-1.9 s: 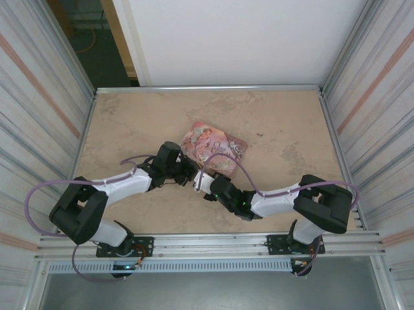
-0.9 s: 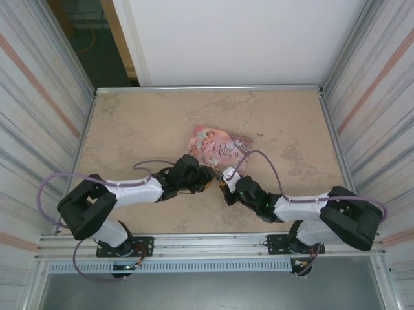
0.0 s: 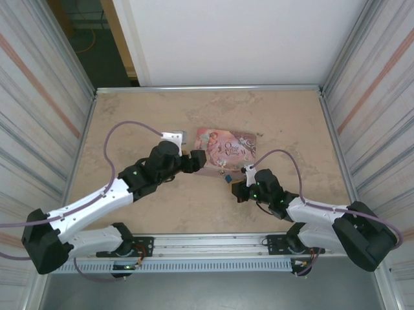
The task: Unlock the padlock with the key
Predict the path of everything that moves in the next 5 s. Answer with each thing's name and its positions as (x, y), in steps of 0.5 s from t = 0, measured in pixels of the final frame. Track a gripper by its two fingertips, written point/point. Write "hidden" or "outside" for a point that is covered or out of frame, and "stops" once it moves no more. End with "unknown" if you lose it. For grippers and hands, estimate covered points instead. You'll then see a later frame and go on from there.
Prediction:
robot's left gripper: (187, 152)/(204, 153) (183, 149)/(199, 149) (194, 150)/(209, 148) (193, 155)/(206, 154) (191, 158)/(204, 156) (189, 156)/(202, 154) (198, 150)/(205, 150) (216, 153)/(220, 153) stops
robot's right gripper: (231, 184)/(231, 184) (235, 187)/(235, 187) (242, 186)/(248, 186) (235, 174)/(247, 173) (233, 162)/(246, 160) (241, 161)/(255, 159) (240, 169)/(250, 166) (231, 171)/(241, 168) (226, 169)/(235, 166) (225, 169)/(231, 166) (225, 169)/(230, 167)

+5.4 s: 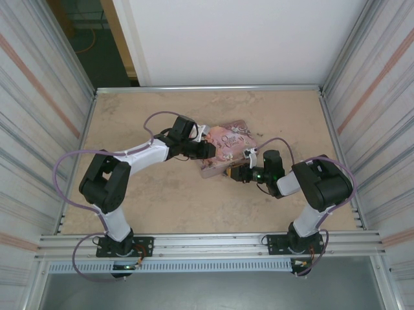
pink illustrated box: (223, 149) (222, 148) (221, 148) (219, 147) (217, 146) (212, 145) (211, 146) stops
small blue padlock: (228, 171) (228, 172) (229, 172) (230, 171) (230, 168) (231, 161) (235, 158) (239, 158) (242, 160) stops
small silver key: (224, 175) (224, 176) (225, 177) (226, 176) (226, 173) (227, 167) (230, 163) (235, 163) (238, 165) stops
robot's left gripper: (214, 155)/(217, 155) (213, 154)/(216, 154) (212, 156)/(215, 155) (212, 156)/(215, 156) (212, 156)/(215, 156) (210, 158)/(213, 158) (209, 157)/(214, 157) (200, 157)/(208, 156) (186, 151)/(195, 152) (155, 151)/(171, 151) (137, 154)/(158, 153)
robot's right gripper: (227, 170)/(230, 168) (229, 169)/(229, 169) (230, 168)/(230, 168) (231, 166)/(231, 166) (233, 164)/(233, 164) (233, 157)/(233, 158) (237, 155)/(237, 155) (242, 155)/(242, 155) (245, 157)/(245, 157) stops

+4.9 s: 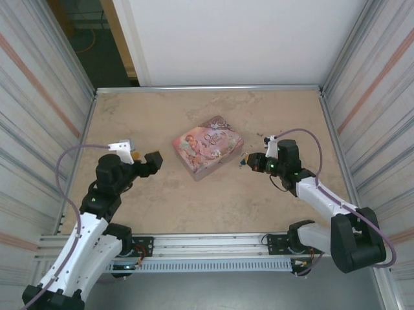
small blue padlock: (244, 161) (245, 162) (247, 164) (248, 165) (250, 174) (246, 182) (242, 194) (237, 200) (232, 201) (230, 203) (229, 205)
small silver key: (241, 166) (242, 168) (244, 169) (246, 170) (248, 180) (245, 189) (241, 201) (238, 207) (232, 208) (230, 210) (230, 212)
robot's left gripper: (140, 153)/(160, 153) (130, 144)/(154, 150) (144, 153)/(164, 166) (140, 156)/(161, 168) (137, 158)/(159, 169) stops
robot's right gripper: (246, 158)/(246, 158) (247, 159)/(247, 159) (249, 160)/(249, 160) (251, 161)/(251, 161) (252, 171)/(252, 171) (248, 179)/(248, 179) (242, 190)/(242, 190) (237, 198)/(237, 198) (232, 198)/(232, 198) (229, 200)/(229, 200) (228, 202)/(228, 202)

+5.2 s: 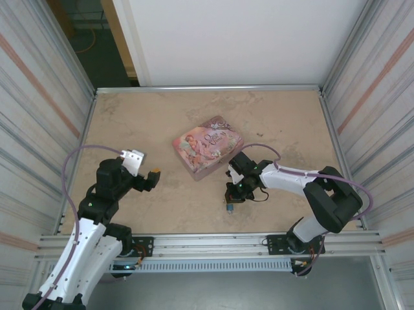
robot's left gripper: (135, 160)/(157, 170) (135, 160)/(157, 170) (135, 160)/(157, 170) (135, 160)/(157, 170) (136, 160)/(158, 170) (134, 158)/(157, 165) (122, 158)/(146, 157) (114, 157)/(138, 154) (112, 158)/(135, 155) (114, 153)/(137, 151) (125, 147)/(148, 148)
robot's right gripper: (227, 202)/(227, 202) (227, 201)/(230, 201) (226, 196)/(234, 196) (230, 186)/(244, 185) (239, 167)/(260, 167) (258, 153)/(279, 156) (274, 154)/(295, 158) (279, 153)/(301, 156) (274, 152)/(294, 153) (276, 140)/(297, 141) (276, 141)/(297, 143)

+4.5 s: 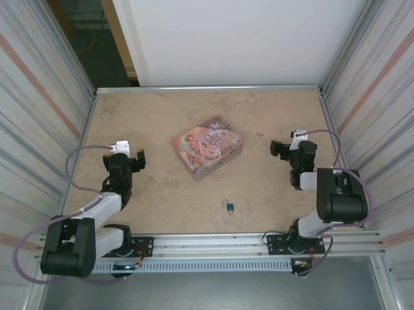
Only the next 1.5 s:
robot's left gripper: (114, 153)/(137, 151) (125, 147)/(148, 148) (123, 142)/(145, 143) (124, 144)/(146, 145)

